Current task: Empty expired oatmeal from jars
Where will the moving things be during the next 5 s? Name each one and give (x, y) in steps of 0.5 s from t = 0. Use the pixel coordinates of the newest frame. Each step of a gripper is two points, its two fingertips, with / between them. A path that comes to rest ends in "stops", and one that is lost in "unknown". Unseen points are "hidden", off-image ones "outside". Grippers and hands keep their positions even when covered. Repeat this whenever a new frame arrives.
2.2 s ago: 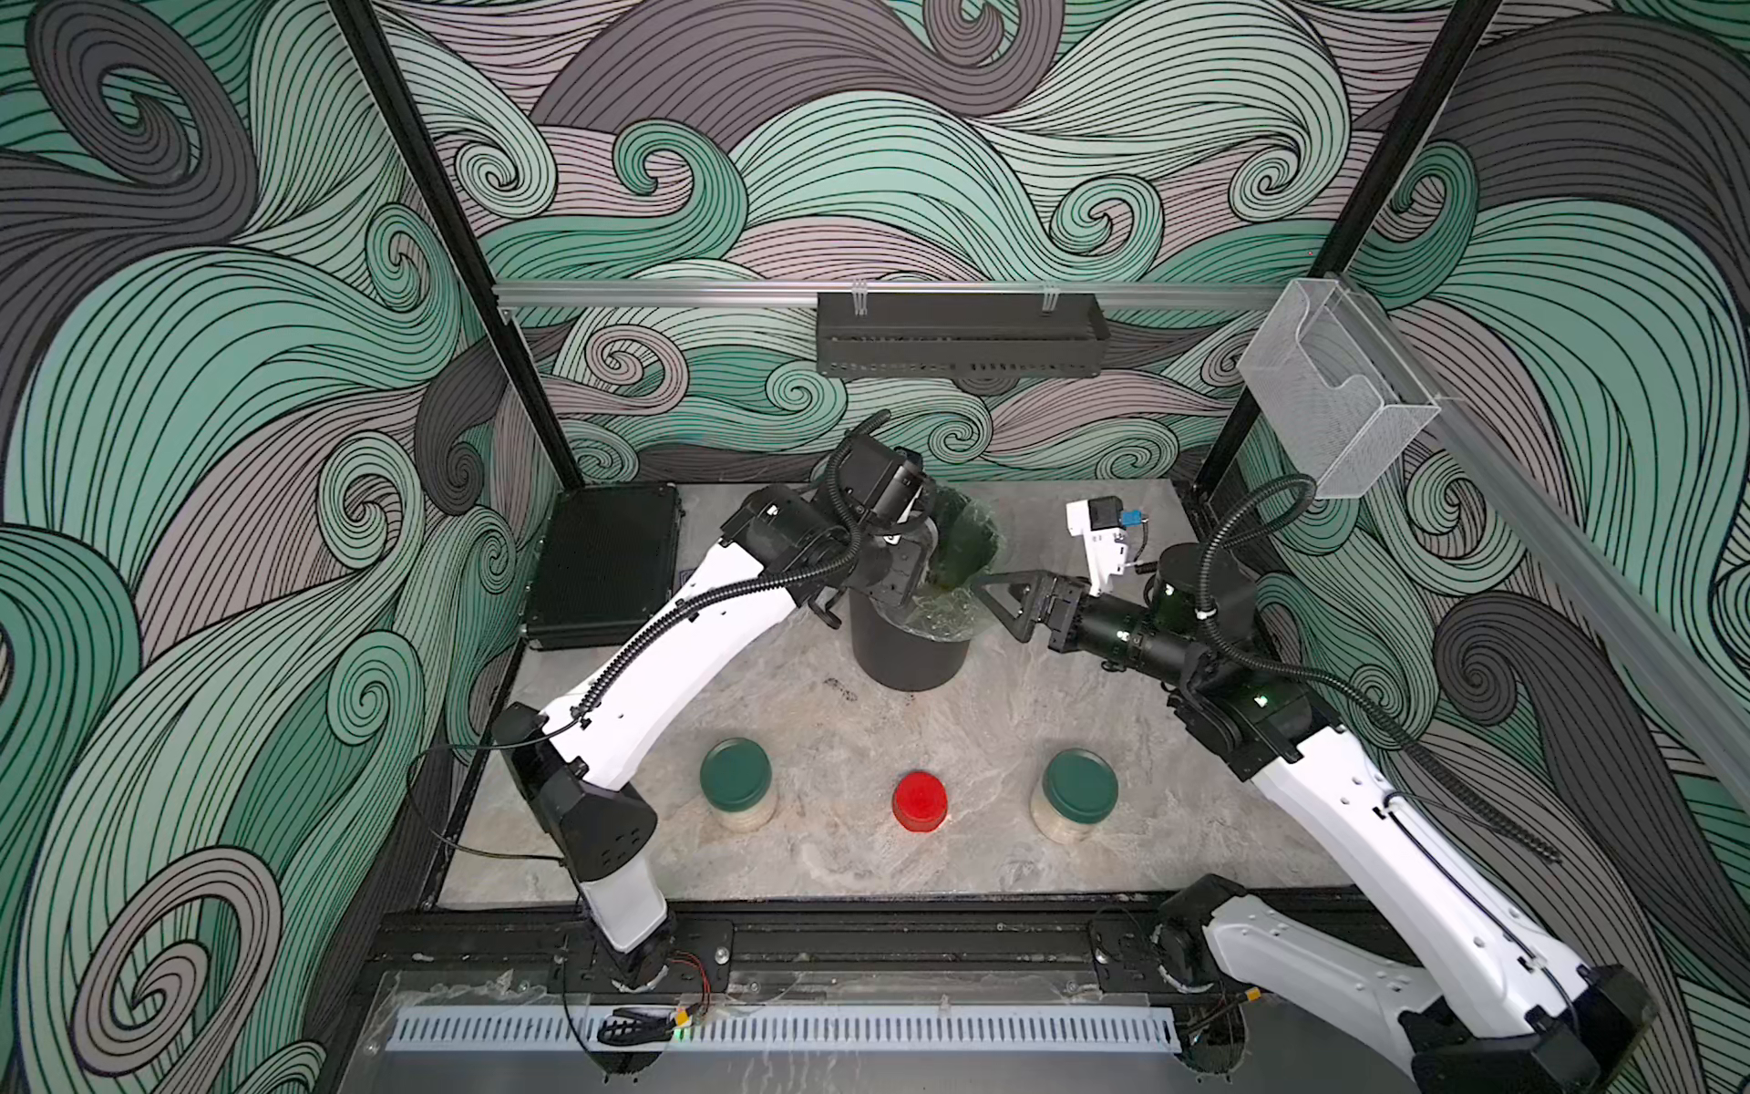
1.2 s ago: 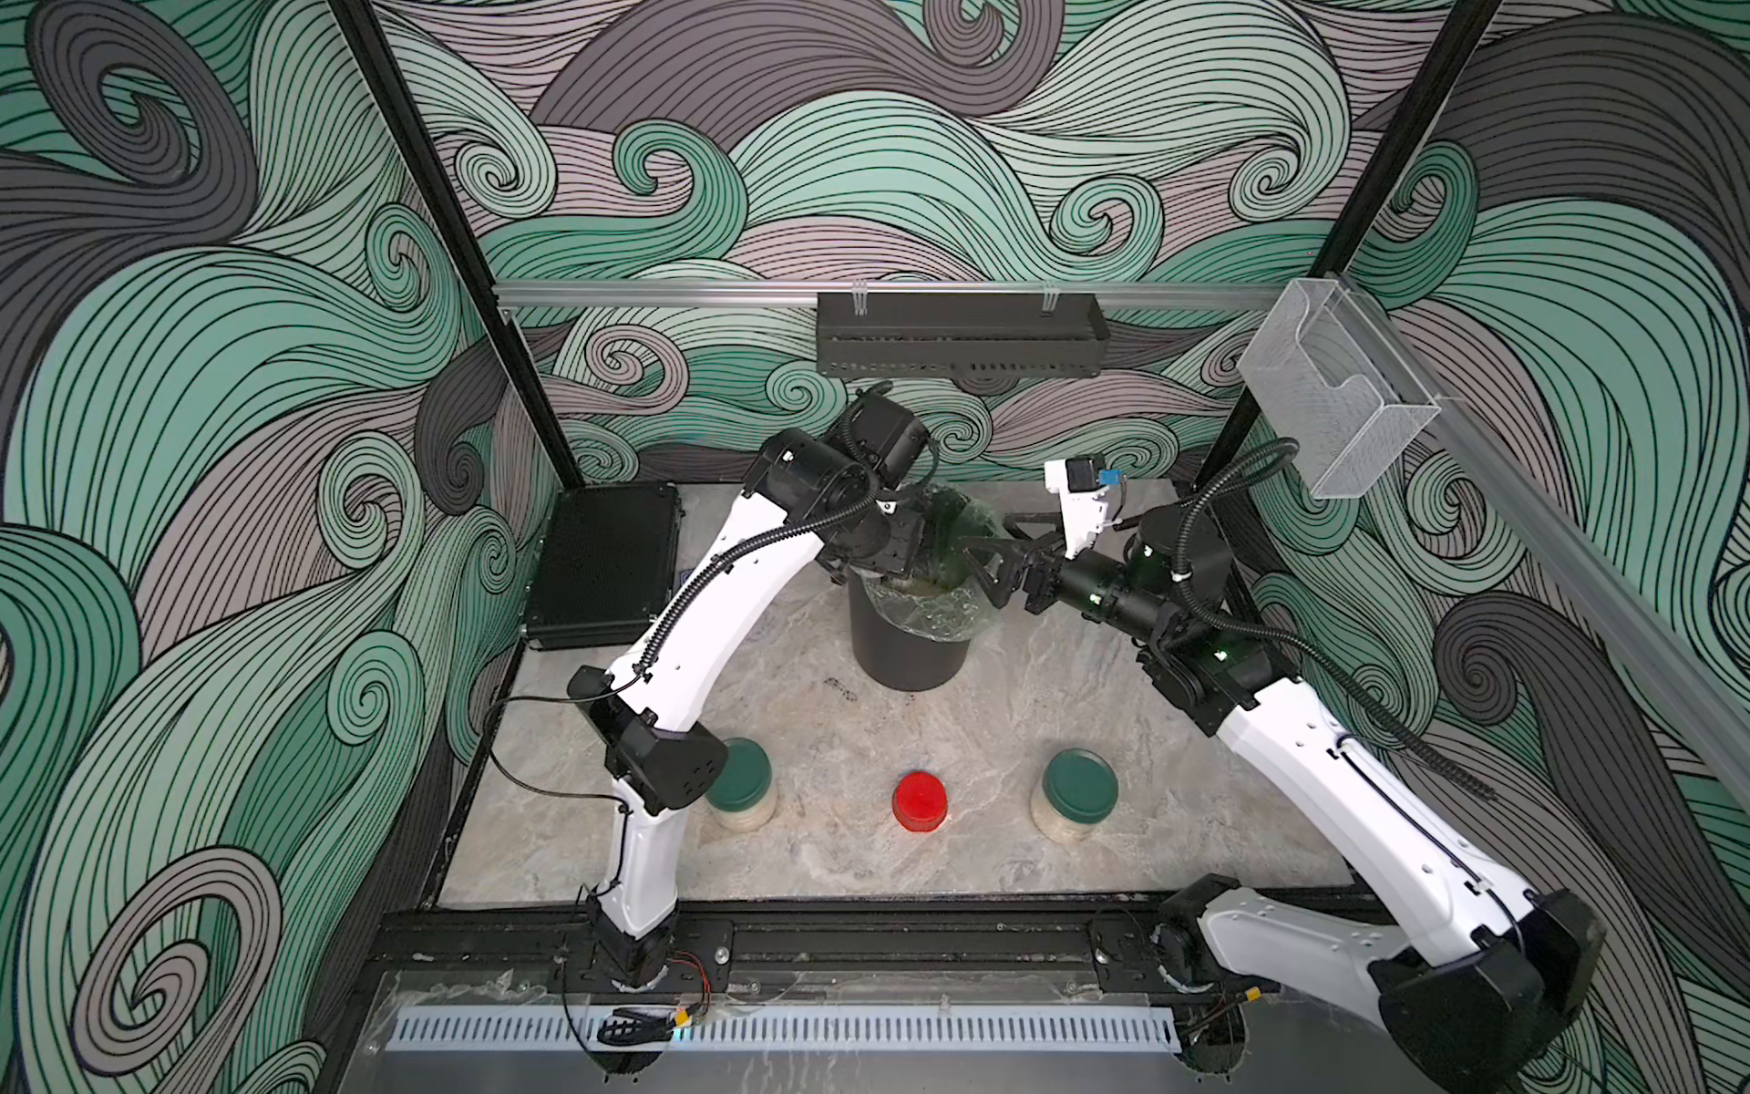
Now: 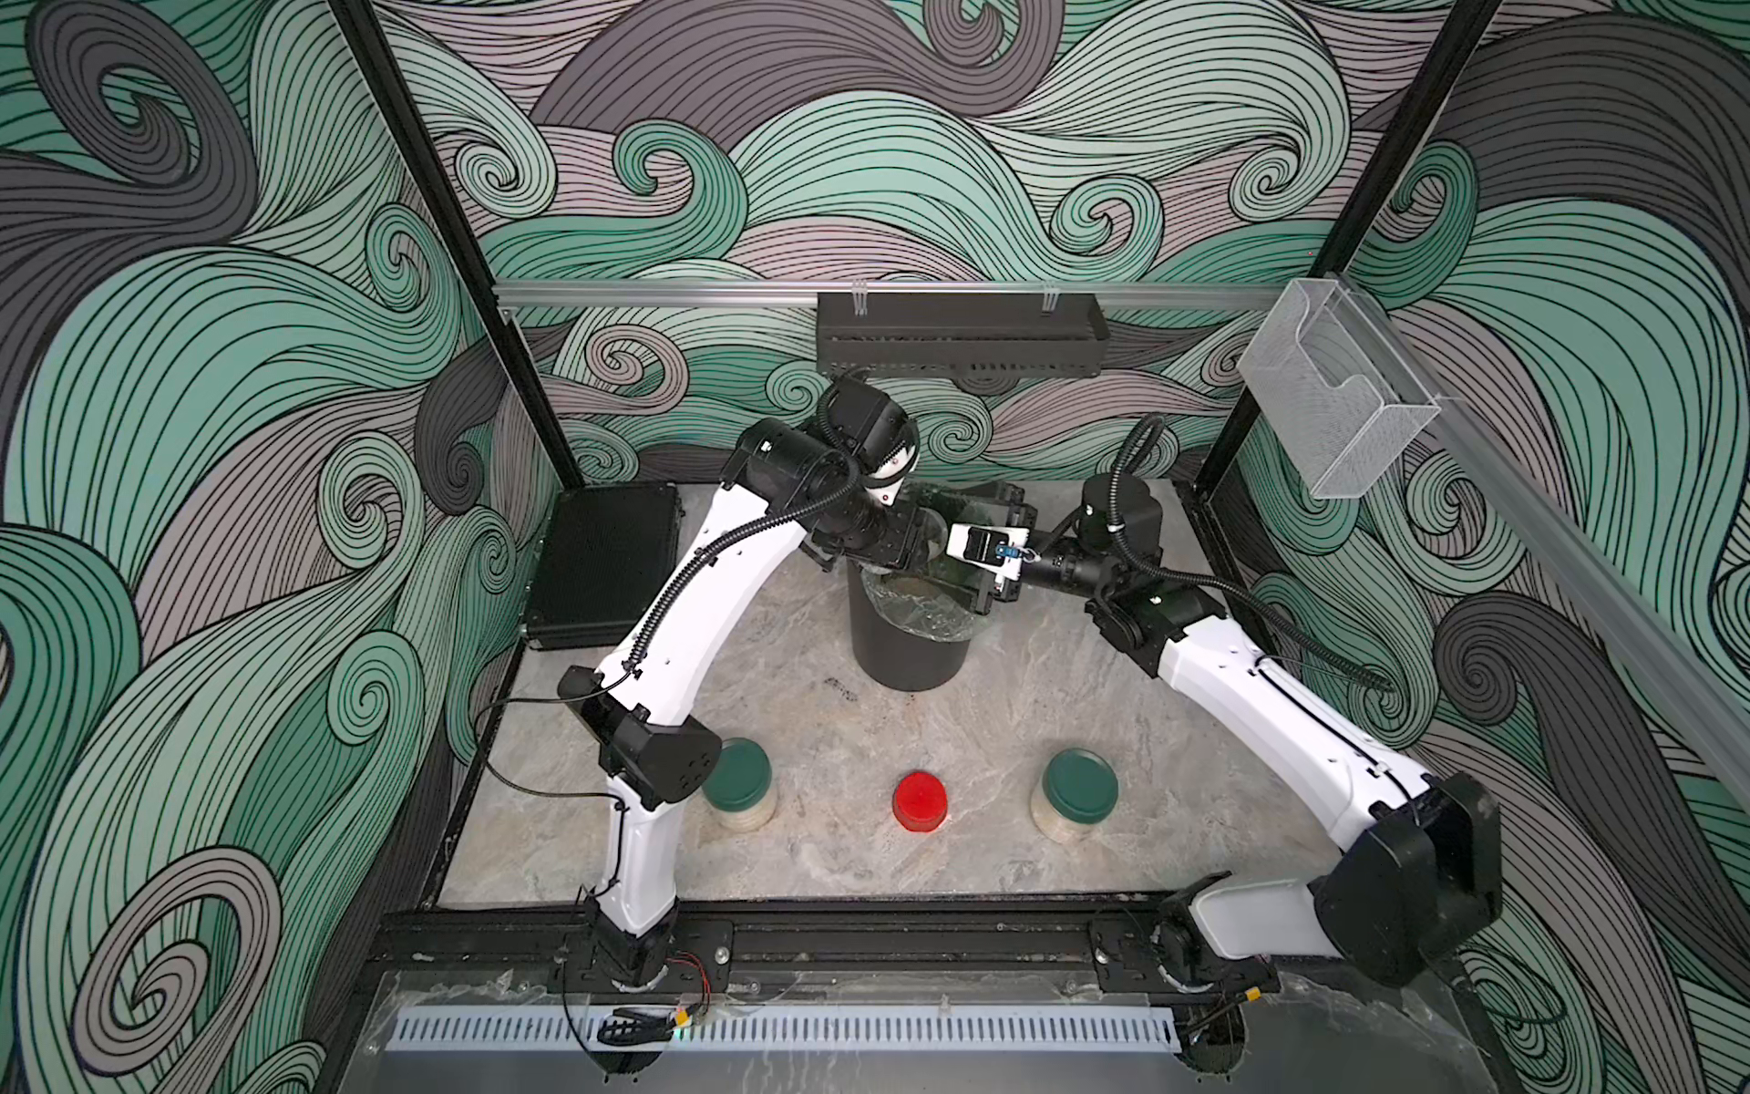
small clear jar: (913, 539) (916, 539) (916, 537) (914, 529) (911, 520) (911, 511) (914, 498) (925, 490) (940, 487) (948, 485) (933, 492)
robot's left gripper: (877, 546)/(924, 558) (885, 544)/(931, 553) (886, 542)/(933, 551) (886, 533)/(939, 542) (860, 501)/(934, 509) (806, 479)/(885, 483) (811, 519)/(886, 525) (807, 530)/(882, 537) (811, 529)/(885, 537) (815, 543)/(887, 551) (813, 544)/(886, 552)
robot's right gripper: (924, 576)/(941, 495) (905, 572)/(915, 504) (900, 563)/(910, 507) (902, 556)/(913, 503) (901, 549)/(914, 498) (904, 536)/(919, 488) (901, 513)/(922, 473) (902, 507)/(927, 476) (911, 495)/(939, 470) (925, 507)/(959, 492) (908, 507)/(943, 486)

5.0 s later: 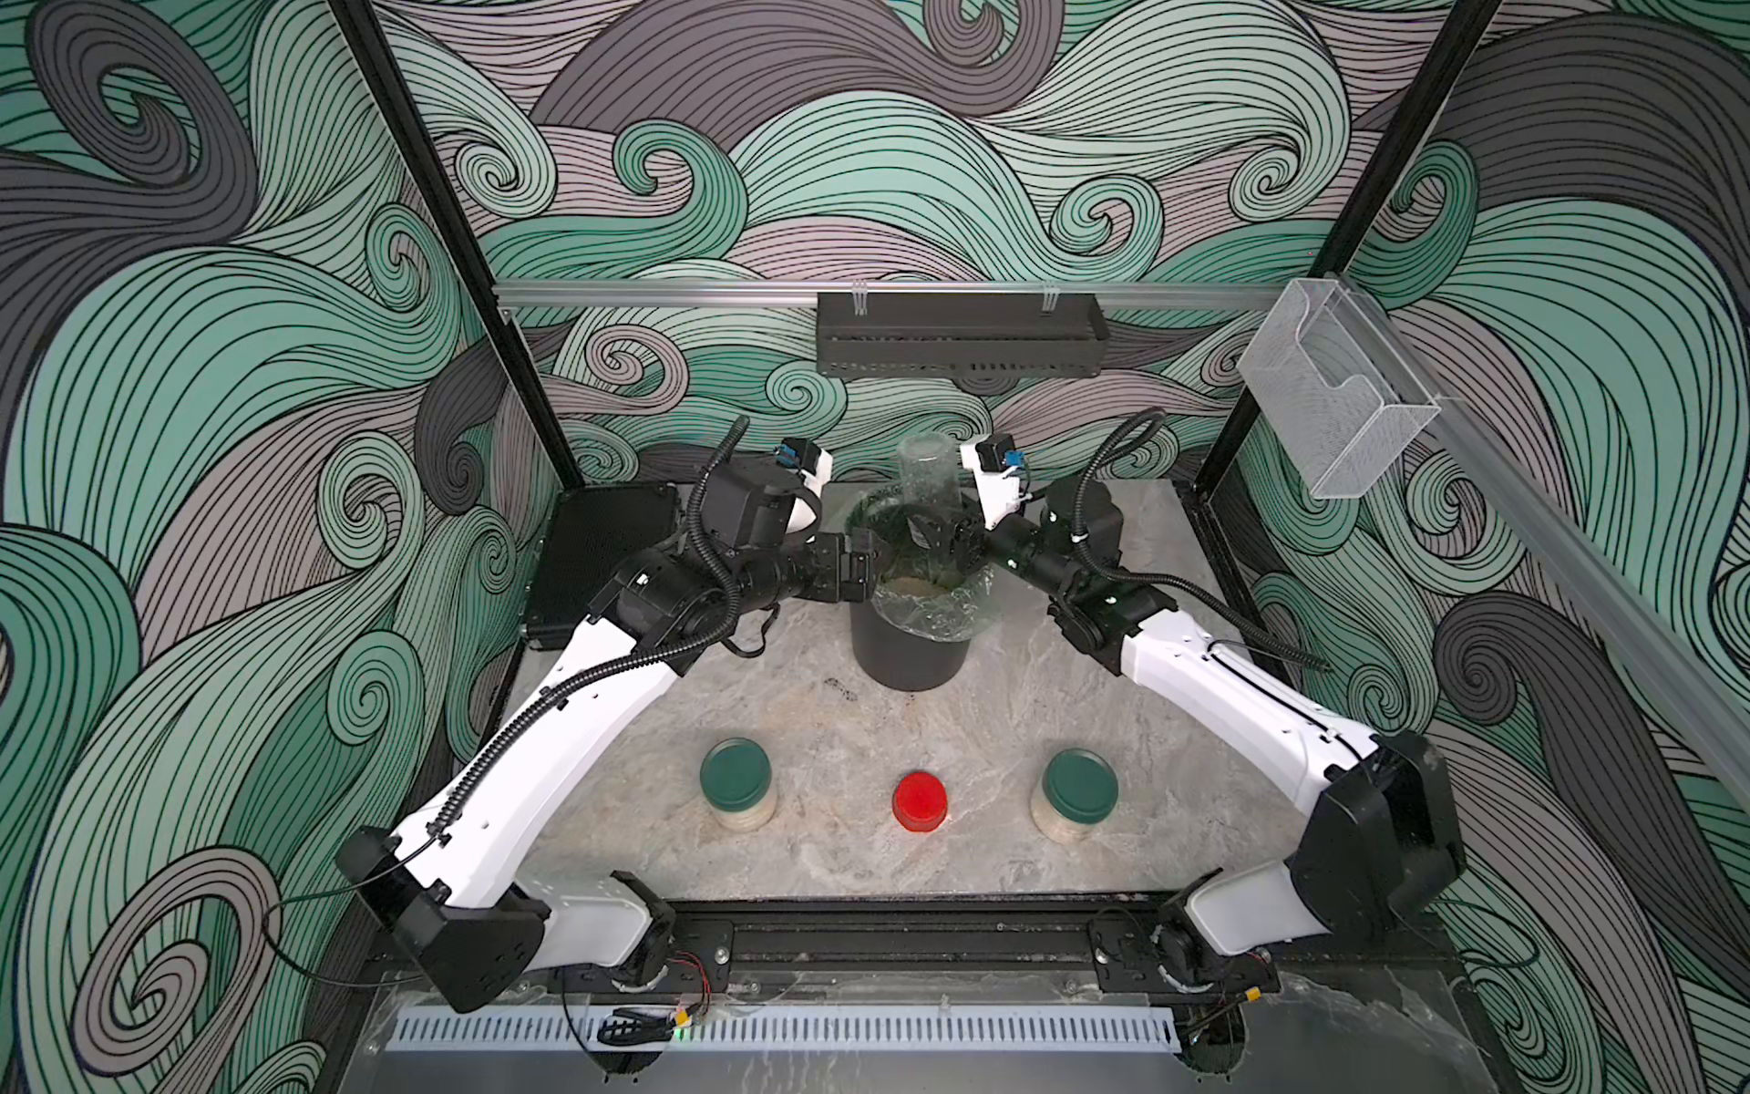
robot's left gripper: (813, 544)/(885, 551) (816, 540)/(888, 551) (817, 541)/(889, 552) (814, 541)/(886, 553) (816, 543)/(888, 555) (824, 519)/(897, 531) (868, 484)/(938, 505) (887, 484)/(938, 499) (886, 488)/(932, 500) (836, 513)/(878, 500) (861, 515)/(872, 478)
robot's right gripper: (908, 508)/(942, 485) (898, 531)/(924, 496) (907, 508)/(932, 479) (903, 524)/(928, 500) (913, 495)/(940, 467) (910, 505)/(934, 471) (915, 524)/(934, 484) (902, 542)/(918, 500) (900, 548)/(915, 506) (929, 574)/(960, 549) (936, 554)/(952, 568)

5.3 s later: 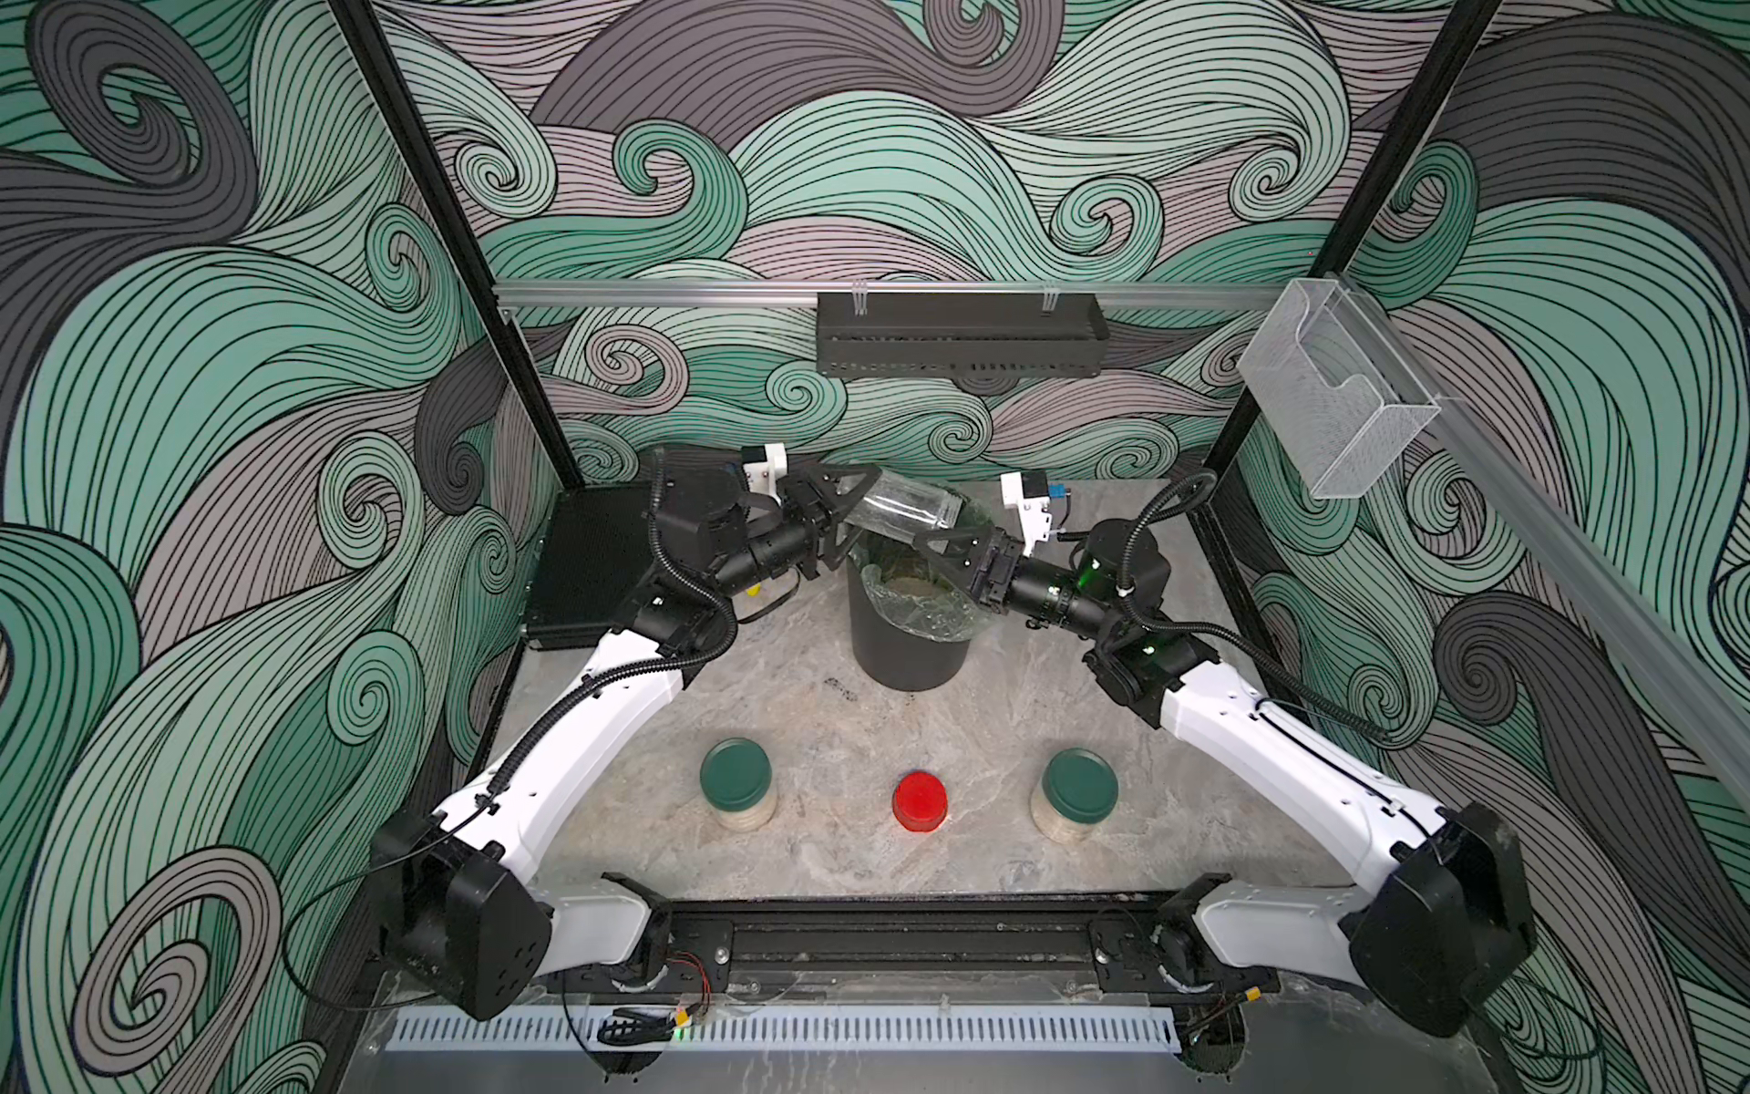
small clear jar: (902, 509) (902, 516) (904, 522) (912, 566) (938, 667) (916, 810) (883, 818) (867, 803) stops
robot's left gripper: (871, 512)/(878, 474) (870, 518)/(875, 480) (869, 524)/(875, 485) (826, 559)/(856, 514) (756, 601)/(819, 579) (734, 613)/(799, 590) (723, 622)/(786, 594) (723, 628)/(784, 598) stops
robot's right gripper: (915, 539)/(930, 558) (899, 517)/(910, 530) (896, 512)/(907, 524) (916, 528)/(932, 533) (935, 682)/(967, 654) (913, 815)/(937, 766) (875, 832)/(895, 782) (864, 831)/(884, 778) (858, 825)/(879, 770) (852, 828)/(879, 761) (871, 761)/(910, 702)

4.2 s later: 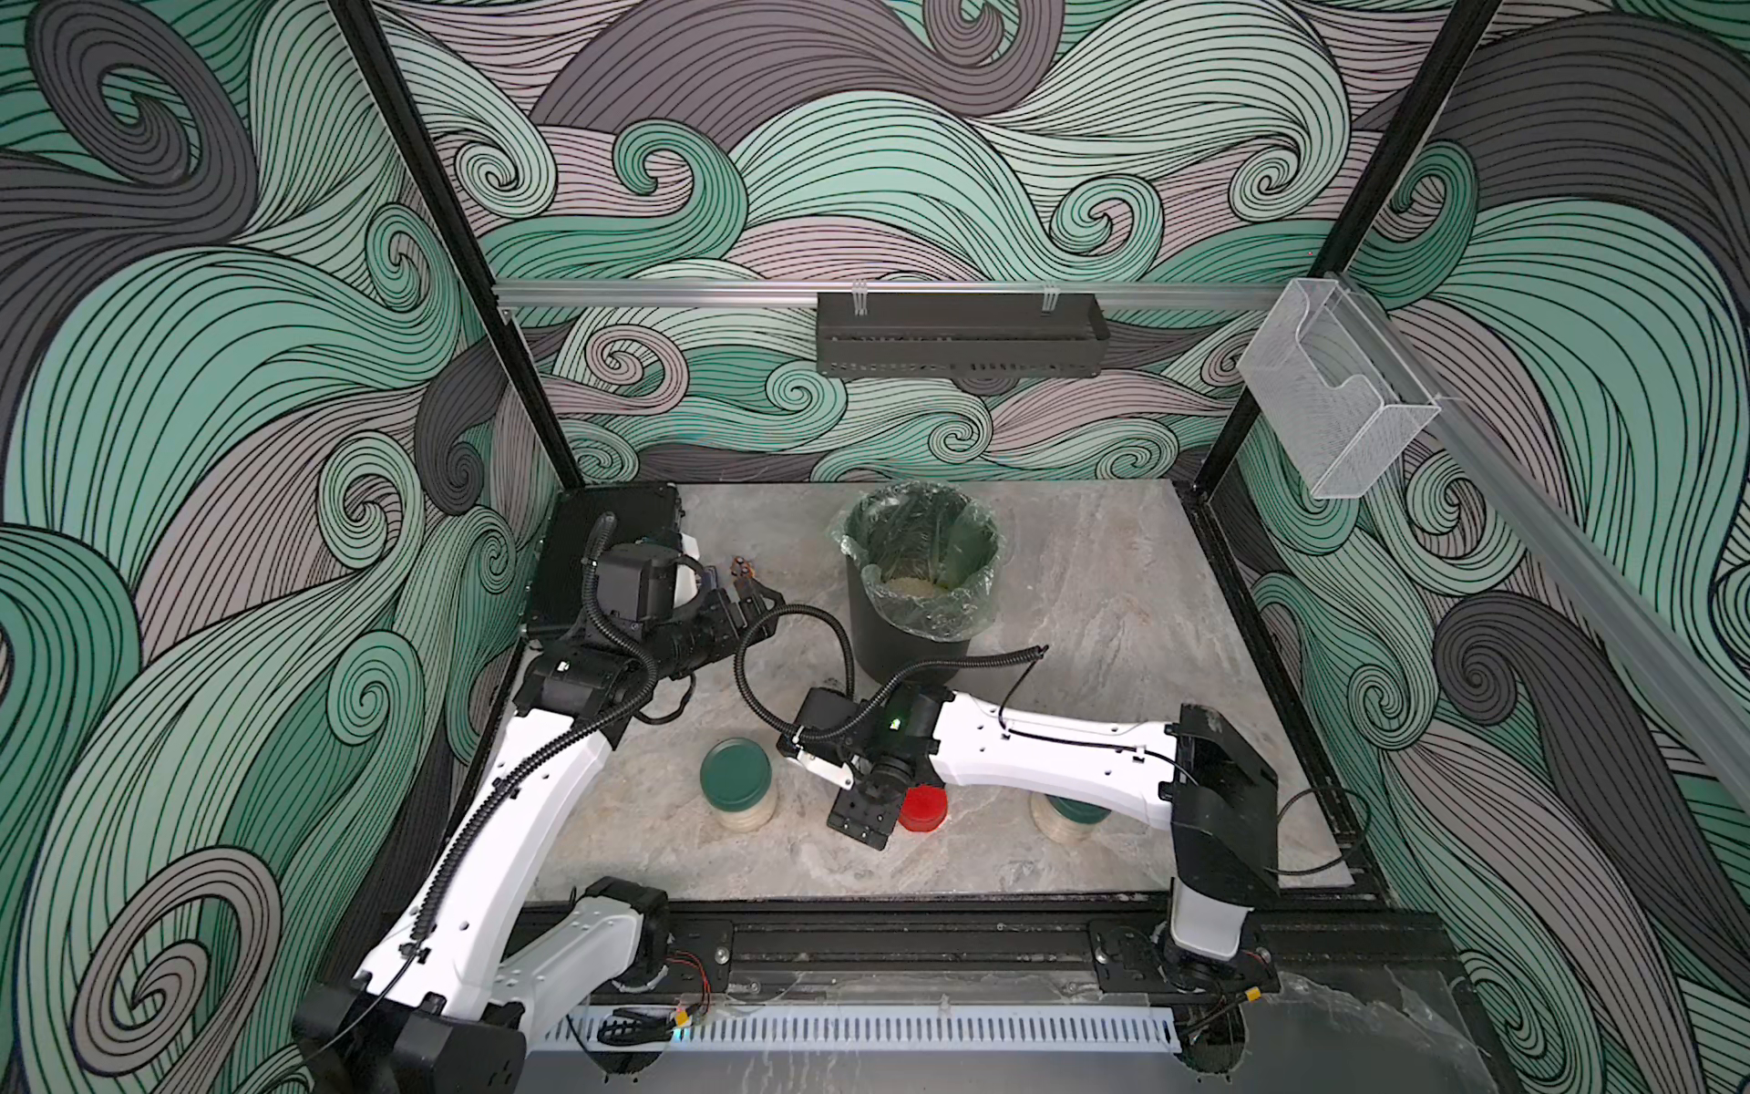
black bin with plastic liner: (916, 585) (916, 585) (912, 579) (906, 567) (900, 554) (894, 537) stops
wide jar of oatmeal: (1072, 799) (1072, 799) (1072, 799) (1072, 799) (1072, 799) (1072, 799) (1072, 799) (1068, 797) (1064, 796) (1058, 793) (1031, 730)
green jar lid: (1080, 785) (1080, 785) (1080, 785) (1080, 785) (1080, 785) (1080, 785) (1080, 785) (1076, 785) (1072, 785) (1066, 779) (1058, 722)
robot's left gripper: (720, 631)/(781, 601) (723, 632)/(783, 603) (739, 638)/(794, 609) (747, 638)/(800, 608) (753, 642)/(805, 611) (760, 651)/(814, 624) (792, 670)/(851, 657) (795, 680)/(853, 668) (795, 679)/(854, 667) (797, 680)/(856, 669) (818, 680)/(881, 697)
robot's right gripper: (855, 828)/(879, 765) (849, 814)/(880, 745) (915, 699)/(957, 666) (908, 644)/(947, 632) (910, 584)/(949, 579) (953, 617)/(1013, 606) (1055, 748)/(1136, 739) (1052, 796)/(1133, 786) (1025, 793)/(1101, 785) (1025, 788)/(1093, 779) (1006, 727)/(1070, 717)

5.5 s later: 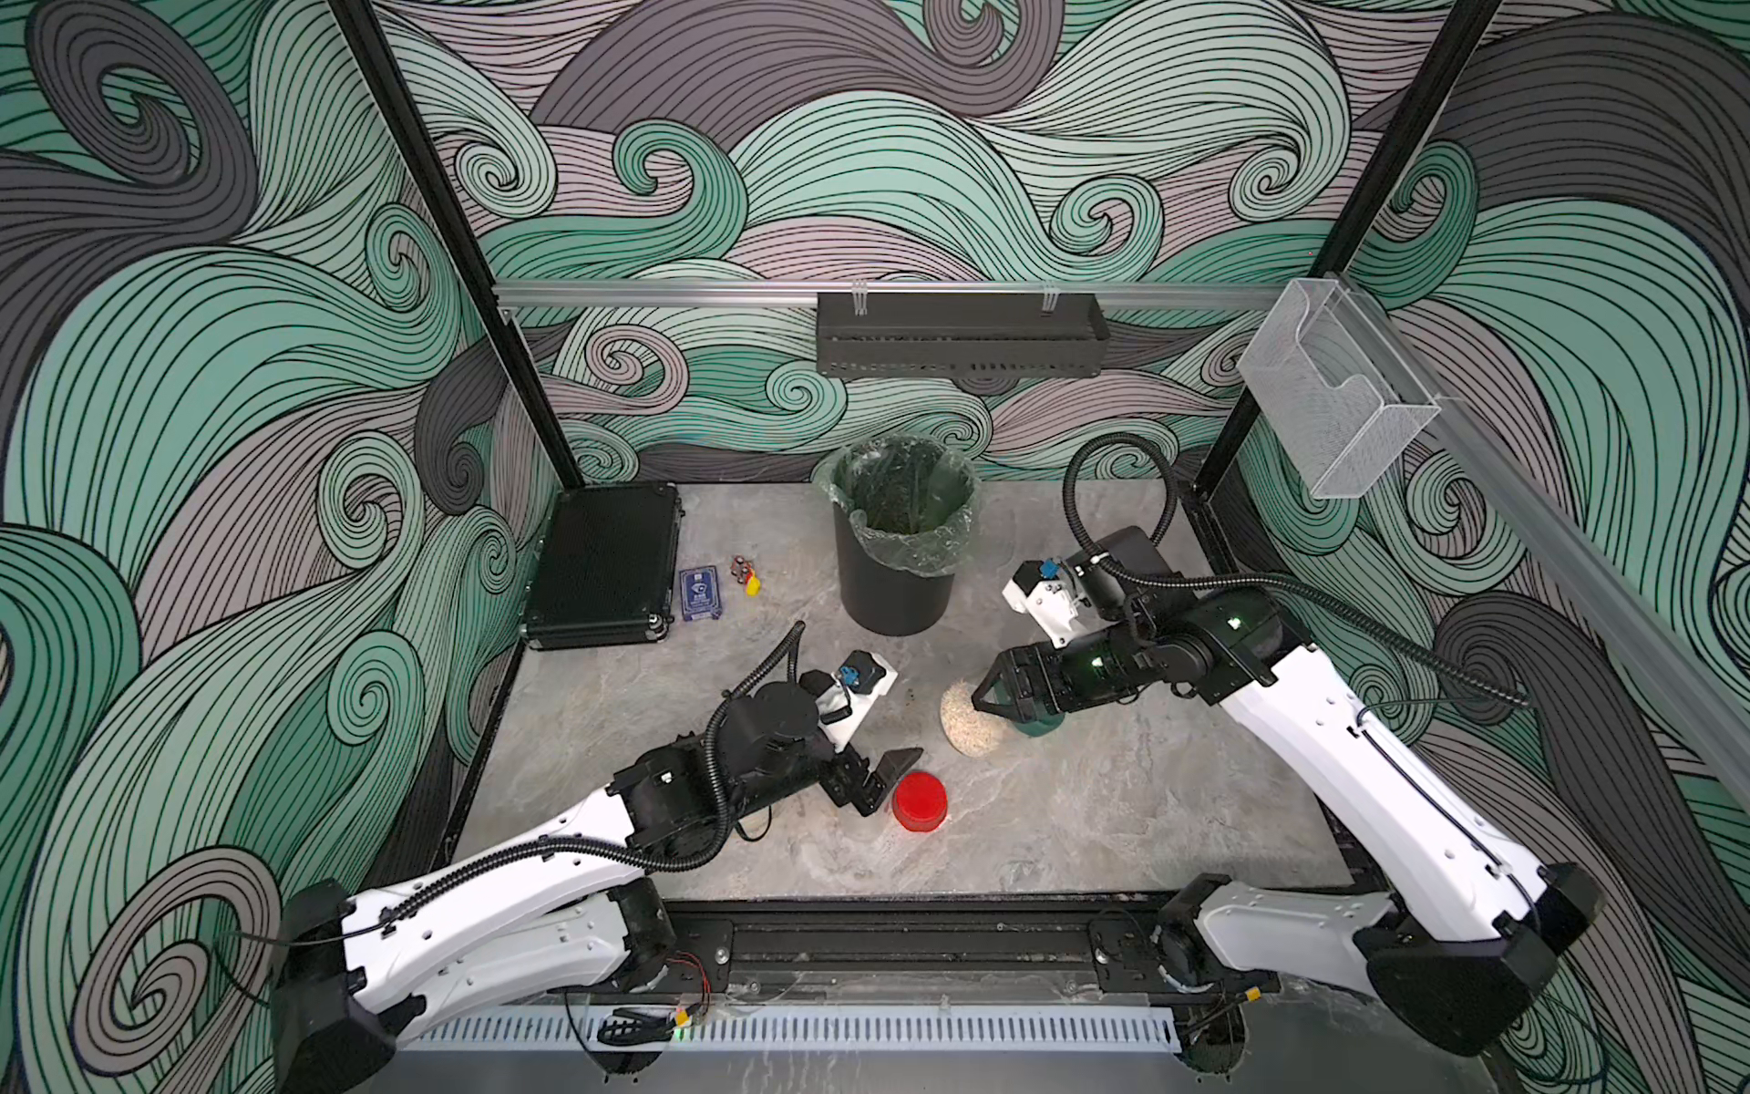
wide jar of oatmeal: (993, 711) (965, 697) (930, 708) (908, 717) (904, 715) stops
green jar lid: (1034, 697) (1006, 678) (971, 684) (949, 686) (947, 686) (949, 685) (950, 685) (944, 688) (935, 689) stops
robot's left gripper: (861, 688)/(917, 750) (875, 692)/(925, 767) (886, 678)/(931, 759) (886, 668)/(931, 747) (888, 672)/(928, 743) (892, 671)/(933, 743) (895, 672)/(936, 744) (892, 673)/(934, 746) stops
robot's right gripper: (978, 702)/(1031, 692) (953, 685)/(1000, 676) (920, 694)/(962, 682) (897, 700)/(940, 687) (896, 699)/(938, 687) (906, 671)/(954, 659) (928, 682)/(976, 667) (921, 691)/(964, 677) (915, 698)/(948, 676) (911, 716)/(918, 660) (942, 678)/(984, 641)

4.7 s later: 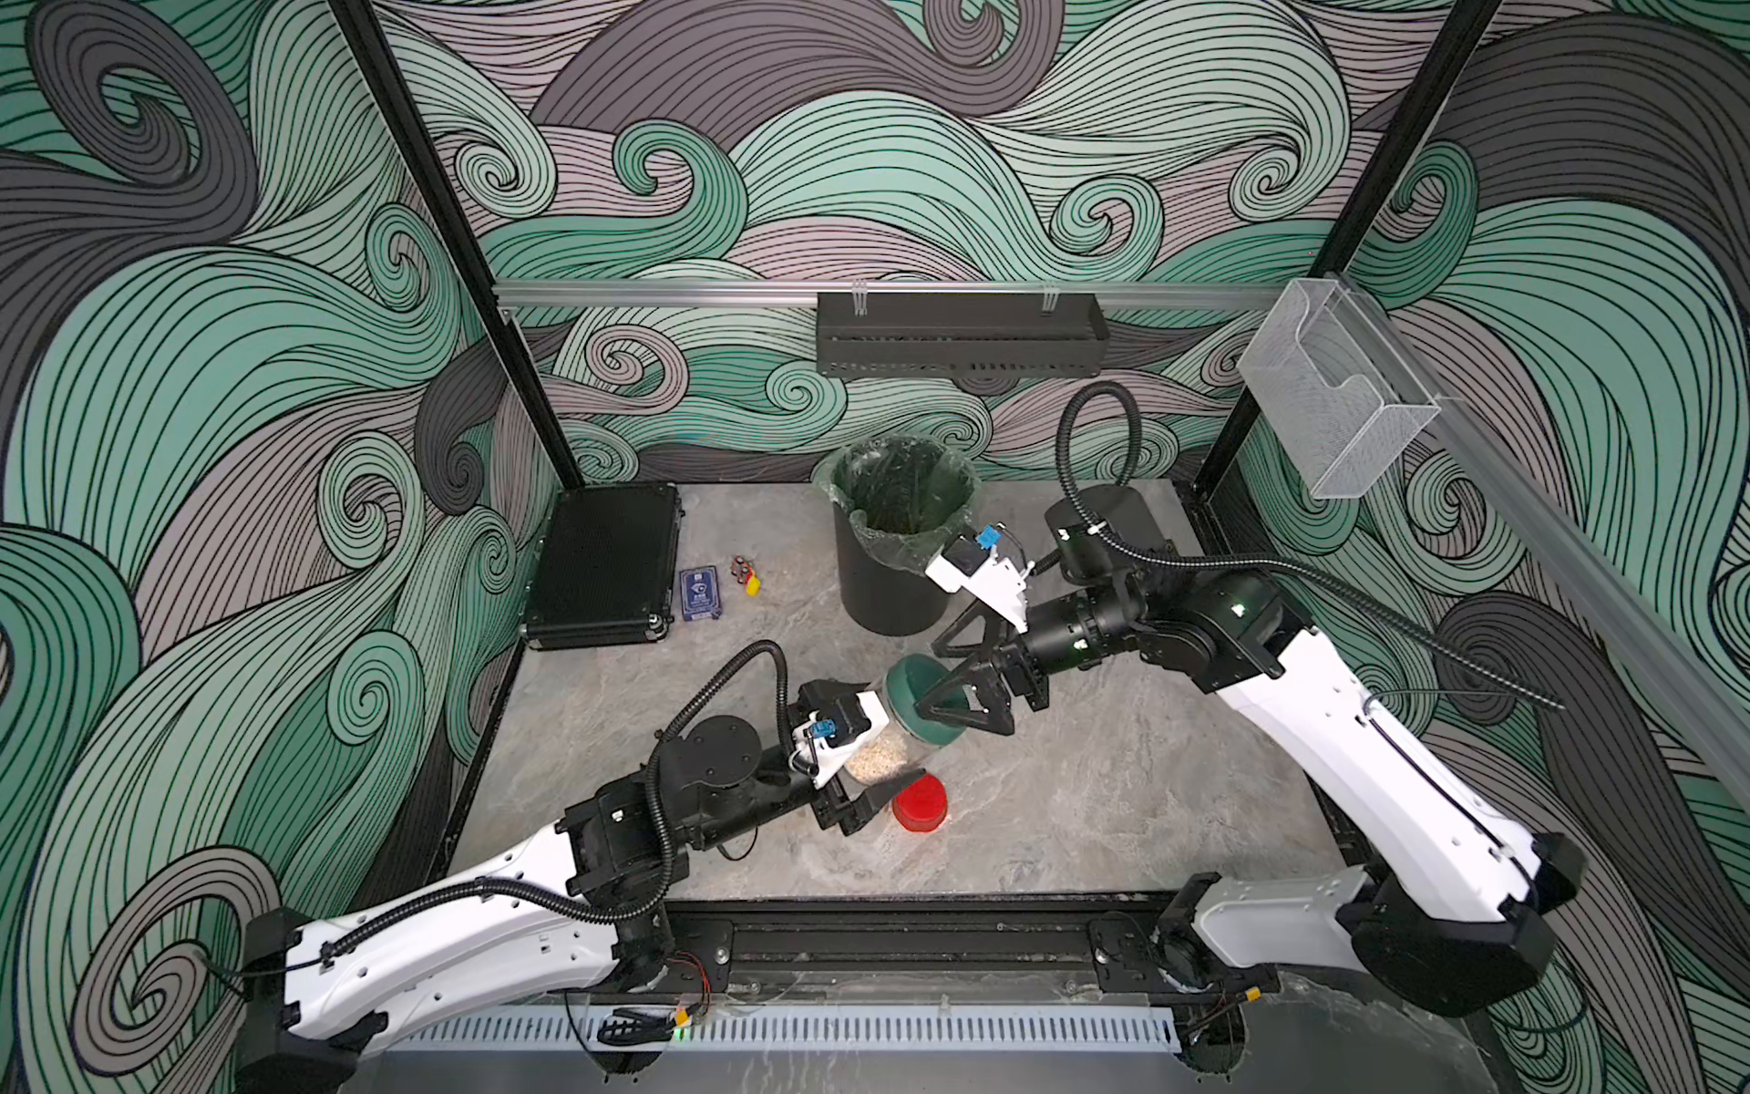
green jar lid: (927, 697) (935, 695) (932, 692) (930, 689) (927, 685) (932, 670) (937, 654) (974, 662) (1014, 696) (1019, 744) (1017, 759)
robot's right gripper: (917, 710)/(933, 654) (954, 693)/(1004, 666) (928, 709)/(976, 688) (917, 707)/(957, 690) (919, 708)/(934, 663) (945, 724)/(920, 651) (944, 695)/(931, 622) (969, 622)/(998, 574) (989, 713)/(1043, 707) (989, 751)/(1045, 750) (990, 764)/(1045, 763)

